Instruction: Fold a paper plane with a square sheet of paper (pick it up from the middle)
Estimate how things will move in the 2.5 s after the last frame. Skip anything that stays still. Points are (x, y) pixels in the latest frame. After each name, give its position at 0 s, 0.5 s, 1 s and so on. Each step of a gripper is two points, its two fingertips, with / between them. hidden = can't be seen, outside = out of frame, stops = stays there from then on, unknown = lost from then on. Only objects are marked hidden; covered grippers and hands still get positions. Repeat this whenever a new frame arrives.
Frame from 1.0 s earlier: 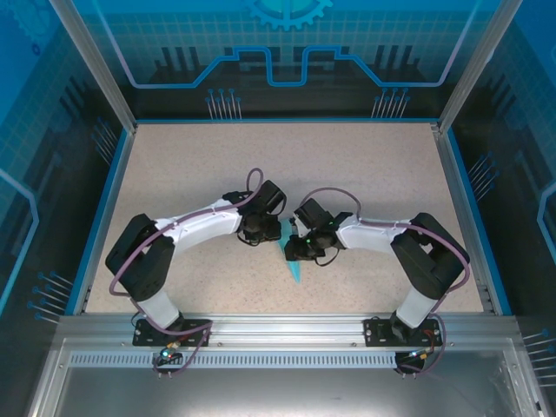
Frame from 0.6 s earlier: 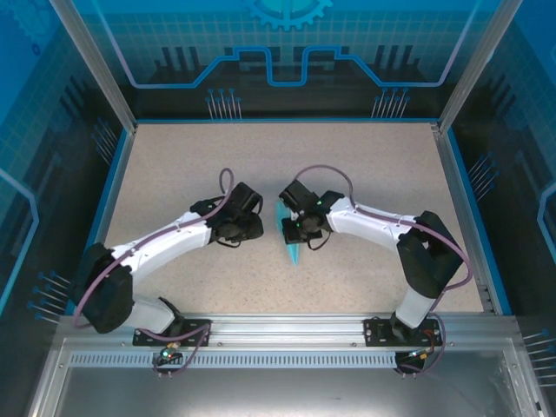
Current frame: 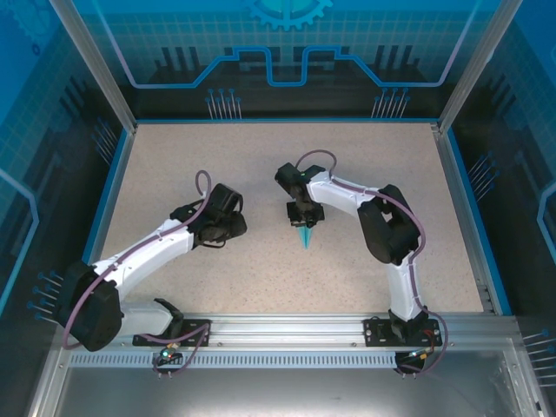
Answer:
robot's left gripper: (230, 229)/(240, 225) (230, 228)/(239, 224) (199, 214)/(222, 206) (159, 207)/(190, 196) (175, 196)/(205, 192) (178, 197)/(207, 194)
robot's right gripper: (303, 225)/(306, 224) (301, 227)/(308, 227) (343, 188)/(365, 189) (390, 209)/(423, 214) (369, 197)/(399, 198) (363, 196)/(393, 193)

